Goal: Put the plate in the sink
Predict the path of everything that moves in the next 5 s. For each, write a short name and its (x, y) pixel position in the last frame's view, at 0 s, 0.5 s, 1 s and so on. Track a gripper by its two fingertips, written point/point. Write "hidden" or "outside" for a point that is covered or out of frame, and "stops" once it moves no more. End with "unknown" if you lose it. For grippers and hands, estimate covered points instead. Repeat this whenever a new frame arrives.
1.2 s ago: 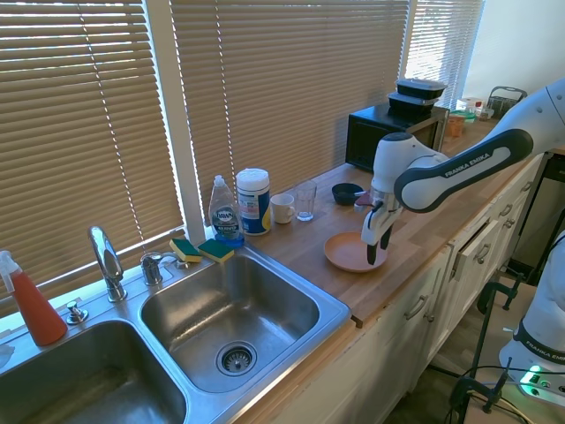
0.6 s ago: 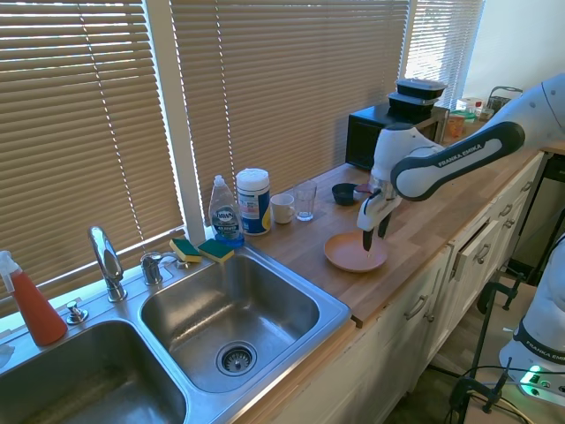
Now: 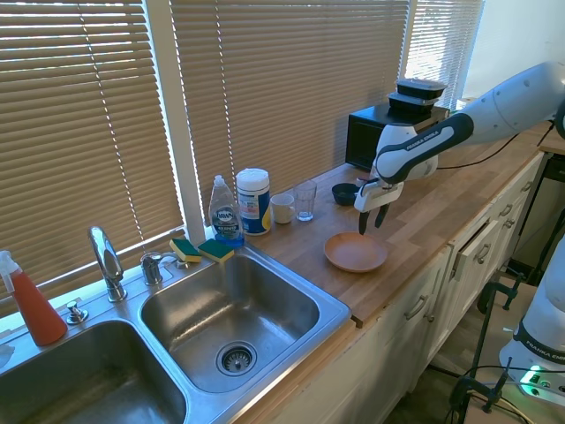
orange plate: (356, 252) (356, 252) (356, 252) (353, 253) (352, 254) (348, 254) (325, 256) (302, 260) (261, 294) (234, 331) (227, 352)
gripper: (376, 228)/(362, 235) (373, 242)/(360, 247) (372, 245)/(362, 249) (368, 246)/(363, 248) (366, 247)/(365, 247) (365, 246)/(365, 246) (354, 238)/(354, 238) (322, 243)/(322, 243) (277, 271)/(277, 271) (247, 315)/(247, 315) (245, 321)/(245, 321)

